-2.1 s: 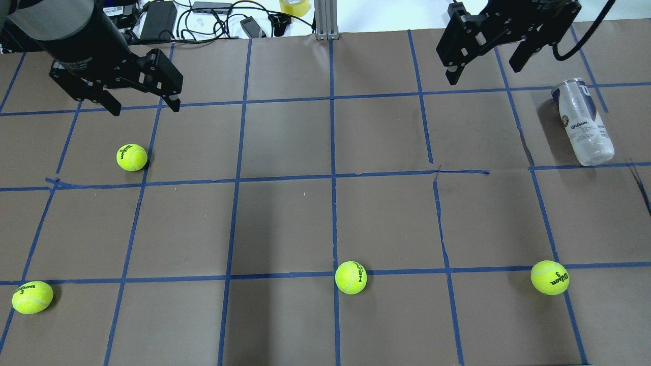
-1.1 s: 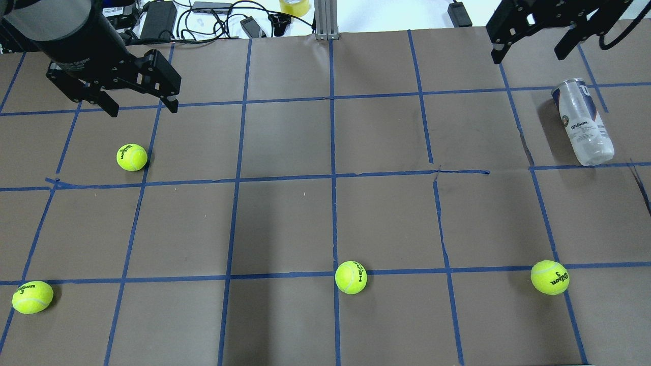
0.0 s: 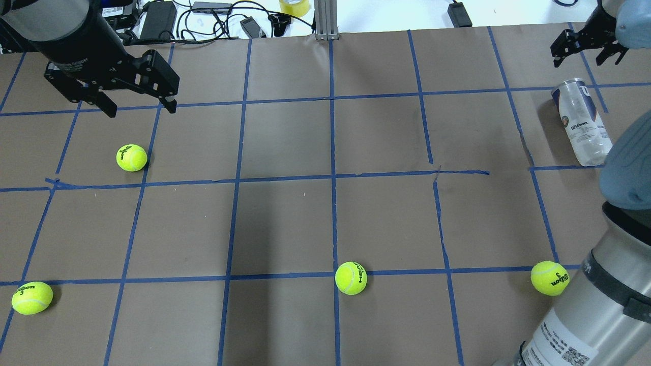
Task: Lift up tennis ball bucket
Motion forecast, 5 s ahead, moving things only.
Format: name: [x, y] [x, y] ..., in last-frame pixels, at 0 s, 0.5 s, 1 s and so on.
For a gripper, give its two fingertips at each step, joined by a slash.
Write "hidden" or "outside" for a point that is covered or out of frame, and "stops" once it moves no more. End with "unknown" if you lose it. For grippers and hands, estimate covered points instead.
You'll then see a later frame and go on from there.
clear Wilson tennis ball can: [583, 122] [583, 122] [586, 123] [529, 120] [455, 117] [380, 114] [341, 128] [311, 142] [300, 153] stops
robot's left gripper: [117, 112]/[172, 108] [116, 112]/[171, 108] [116, 112]/[171, 108] [115, 112]/[170, 108] [108, 110]/[164, 105] [74, 104]/[130, 95] [58, 105]/[114, 97] [58, 107]/[114, 99] [58, 108]/[114, 100] [82, 112]/[133, 102] [150, 126]/[187, 109]
robot's right gripper: [559, 67]/[597, 66] [556, 89]/[592, 87] [557, 95]/[588, 92] [562, 79]/[589, 73] [438, 82]/[456, 65] [335, 118]/[341, 93] [294, 147]/[293, 122] [275, 161]/[273, 135] [275, 136]/[279, 101] [328, 75]/[359, 45] [416, 68]/[469, 47]

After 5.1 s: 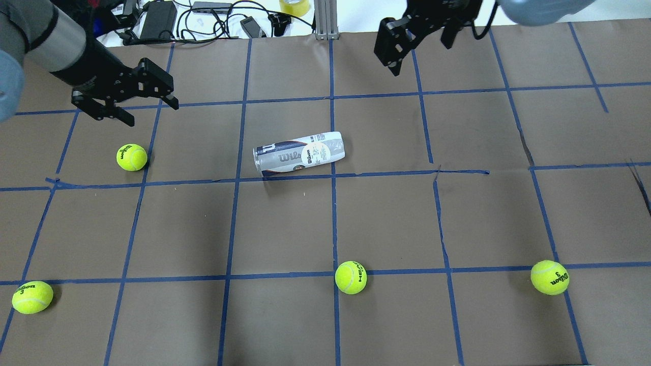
clear Wilson tennis ball can: [299, 154] [299, 154] [299, 154] [299, 154] [299, 154] [299, 154] [289, 138] [277, 121] [254, 90] [254, 95] [257, 103]
robot's left gripper: [165, 130]/[199, 113] [198, 141]/[226, 122] [226, 156]/[250, 137] [244, 165]/[265, 144] [254, 166]/[275, 147] [265, 161]/[285, 141] [276, 154]/[285, 144] [265, 105]/[267, 102] [248, 67]/[250, 66] [240, 75]/[242, 74] [263, 86]/[265, 86]
robot's right gripper: [436, 63]/[493, 46] [452, 63]/[512, 54] [443, 60]/[500, 54] [450, 57]/[507, 51] [462, 55]/[519, 49] [462, 56]/[519, 50] [462, 58]/[520, 52] [462, 59]/[520, 52] [462, 59]/[520, 53] [463, 59]/[520, 53] [462, 69]/[519, 63]

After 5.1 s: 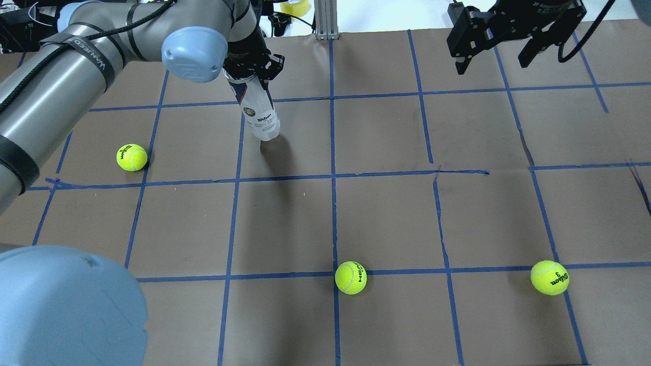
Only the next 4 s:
robot's left gripper: [266, 88]/[268, 88] [274, 94]/[276, 94] [269, 93]/[288, 94] [251, 79]/[292, 80] [201, 60]/[247, 59] [141, 72]/[192, 69] [130, 102]/[183, 98] [134, 112]/[186, 108] [135, 116]/[187, 113]

